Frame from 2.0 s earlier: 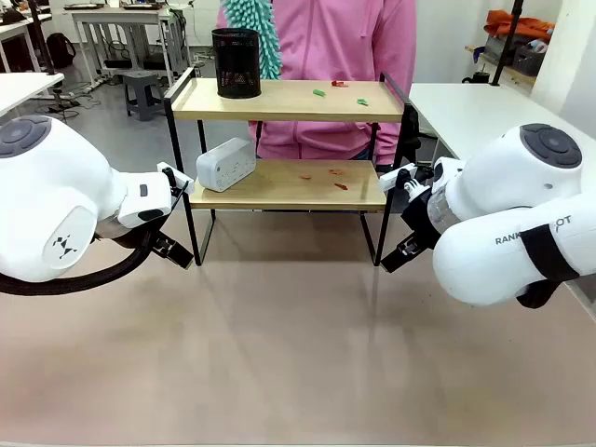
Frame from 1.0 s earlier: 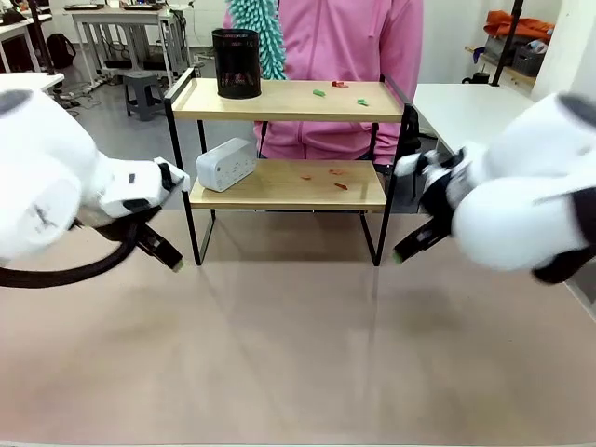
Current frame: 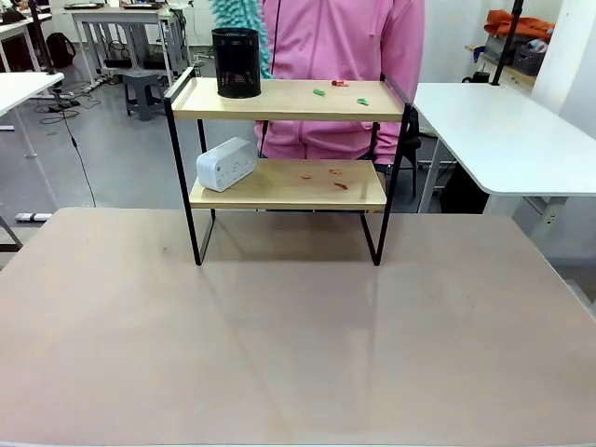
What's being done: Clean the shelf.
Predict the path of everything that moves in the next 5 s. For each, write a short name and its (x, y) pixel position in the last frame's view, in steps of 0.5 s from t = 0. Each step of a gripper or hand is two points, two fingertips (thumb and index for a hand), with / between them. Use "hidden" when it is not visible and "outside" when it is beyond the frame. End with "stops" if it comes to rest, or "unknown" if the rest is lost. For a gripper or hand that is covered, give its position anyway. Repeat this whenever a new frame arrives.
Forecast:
turquoise microfiber duster: (241, 35) (185, 64) (129, 93) (128, 93) (125, 95) (122, 96) (119, 97) (115, 98) (111, 97) stops
hand on the left: outside outside (173, 68)/(169, 85) (170, 68)/(166, 85) (165, 70)/(162, 87) (159, 72)/(158, 89) (155, 73)/(154, 90) (152, 73)/(151, 91) stops
robot's left gripper: outside outside outside outside/(15, 140) (35, 102)/(44, 151) (53, 100)/(67, 155) (56, 88)/(75, 147) (67, 88)/(84, 144) (77, 94)/(88, 130) (83, 100)/(90, 120) (86, 106)/(89, 114)

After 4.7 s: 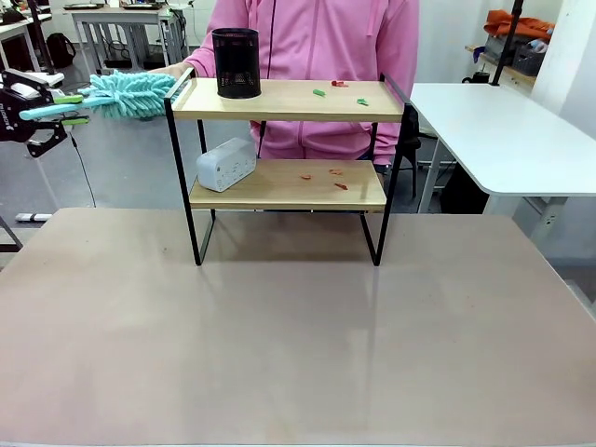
turquoise microfiber duster: (108, 98) (109, 102) (86, 131) (54, 181) (46, 195) (45, 192) (45, 193) (48, 197) (17, 258) (50, 260) (123, 247)
white rectangular speaker: (226, 165) (226, 165) (226, 165) (226, 165) (226, 165) (226, 165) (248, 137) (305, 69) (303, 15) (302, 22) (307, 21)
hand on the left: (147, 73)/(147, 91) (152, 78)/(151, 96) (187, 160)/(170, 170) outside outside (222, 140)/(251, 146) (232, 124)/(269, 131) (282, 72)/(307, 80) (283, 29)/(314, 16) (283, 35)/(313, 24) (289, 32)/(318, 22)
robot's left gripper: (86, 107)/(88, 113) (86, 107)/(89, 114) (48, 146)/(49, 152) (1, 220)/(1, 223) outside outside outside outside outside outside (33, 279)/(37, 278)

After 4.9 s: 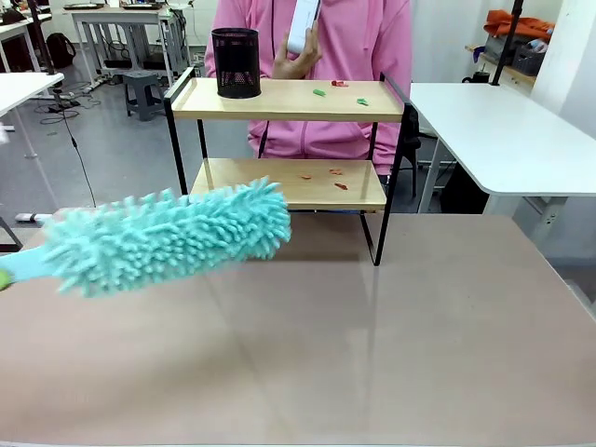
turquoise microfiber duster: (119, 249) (141, 240) (173, 230) (195, 211) (201, 188) (200, 179) (201, 179) (211, 179) (225, 178) (248, 178) (276, 183)
white rectangular speaker: (304, 21) (316, 18) (340, 13) (348, 10) stops
small pink scrap: (305, 177) (305, 177) hidden hidden (305, 177) (305, 177) (305, 177) (305, 177) (305, 177) (305, 177) (318, 178)
hand on the left: (287, 33)/(316, 22) (298, 28)/(328, 19) (322, 20)/(354, 10) (330, 16)/(363, 5) stops
hand on the right: outside (377, 197)/(383, 206) (389, 205)/(394, 214) stops
robot's left gripper: (0, 288)/(6, 287) (32, 283)/(36, 282) (82, 281)/(84, 280) (147, 254)/(144, 253) (174, 226)/(170, 226) (168, 217)/(163, 217) (172, 216)/(166, 215) (201, 217)/(196, 216) (208, 218)/(202, 218) (228, 221)/(222, 220) (254, 224)/(249, 222)

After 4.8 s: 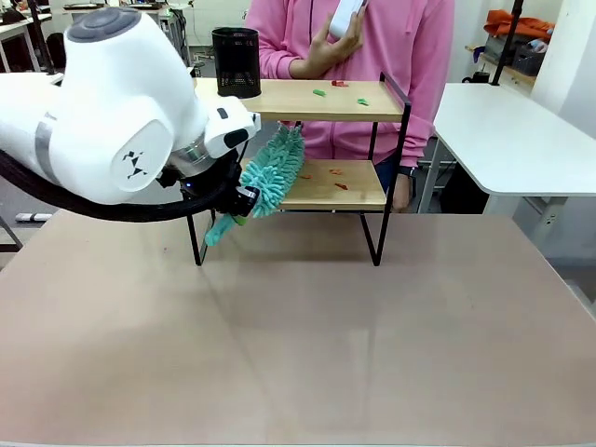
turquoise microfiber duster: (263, 180) (296, 189) (304, 195) (301, 201) (254, 206) (201, 206) (115, 164) (11, 83) (9, 126) (7, 152) (8, 153)
white rectangular speaker: (348, 10) (348, 11) (349, 12) (350, 12) (351, 12) (351, 12) (352, 12) (350, 14) (343, 25) (290, 88) (234, 152)
small pink scrap: (305, 177) (337, 179) (354, 193) (366, 210) (364, 243) (362, 269) stops
crumpled pink scrap: (335, 171) (342, 173) (362, 186) (375, 203) (356, 242) (341, 274) stops
thin red scrap: (341, 186) (341, 186) (353, 202) (361, 223) (350, 260) (342, 290) stops
hand on the left: (330, 15)/(363, 7) (329, 15)/(362, 8) (330, 15)/(363, 9) (331, 16)/(363, 10) (331, 16)/(364, 11) (332, 17)/(365, 11) (332, 16)/(366, 11) (330, 18)/(363, 13) (324, 28)/(352, 34) (273, 80)/(302, 86) (232, 99)/(260, 99)
robot's left gripper: (243, 222)/(238, 220) (273, 230)/(267, 228) (273, 233)/(268, 230) (252, 240)/(249, 236) (191, 242)/(189, 238) (133, 244)/(133, 240) (15, 219)/(19, 214) outside outside outside outside

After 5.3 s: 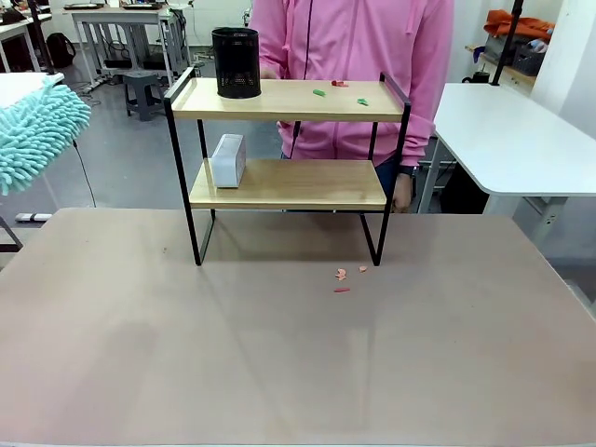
turquoise microfiber duster: (8, 153) (8, 153) (9, 121) (96, 5) (109, 11) (167, 41) (241, 79) (249, 77) (275, 82) (290, 86) (294, 91)
black mesh pen holder: (237, 63) (254, 41) (306, 1) (295, 2) (297, 5) (309, 7) (330, 9) (348, 8) (354, 10) (357, 13) (359, 14)
crumpled red scrap: (339, 84) (339, 84) (339, 84) (339, 84) (339, 84) (339, 84) (339, 84) (339, 84) (345, 84) (359, 86) (385, 96)
hand on the left: (238, 71)/(262, 71) (223, 19)/(278, 42) (304, 3)/(315, 0) (277, 0)/(299, 3) (279, 0)/(298, 1) (291, 2)/(309, 1) (310, 3)/(328, 2) (327, 2)/(348, 0) (333, 4)/(354, 1) (335, 6)/(356, 3) (338, 7)/(358, 4)
hand on the right: (392, 206)/(397, 214) (387, 204)/(392, 212) (377, 194)/(382, 202) outside outside outside (380, 197)/(385, 206) (390, 206)/(395, 214) (394, 208)/(398, 218) stops
robot's left gripper: outside outside outside (64, 35)/(58, 40) (90, 46)/(84, 50) (148, 79)/(145, 80) (220, 106)/(214, 108) (228, 102)/(222, 104) (256, 109)/(249, 110) (264, 114)/(258, 115) (254, 114)/(249, 115)

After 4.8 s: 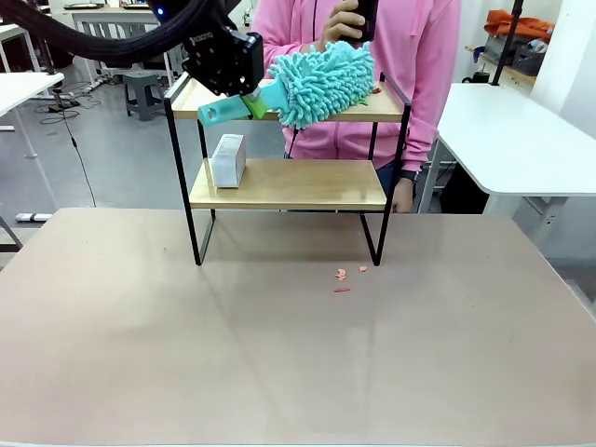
turquoise microfiber duster: (297, 89) (282, 94) (236, 89) (183, 57) (130, 24) (34, 47) (16, 48) (18, 46) (87, 19) (138, 31) (179, 54)
green scrap: (362, 102) (362, 145) (326, 262) stops
crumpled red scrap: (375, 90) (395, 102) hidden hidden (399, 103) stops
robot's left gripper: (262, 114)/(257, 115) (231, 110)/(227, 111) (127, 109)/(130, 110) (112, 95)/(114, 97) (37, 49)/(38, 52) outside outside outside (39, 44)/(37, 49) (146, 59)/(141, 63) (157, 69)/(151, 71)

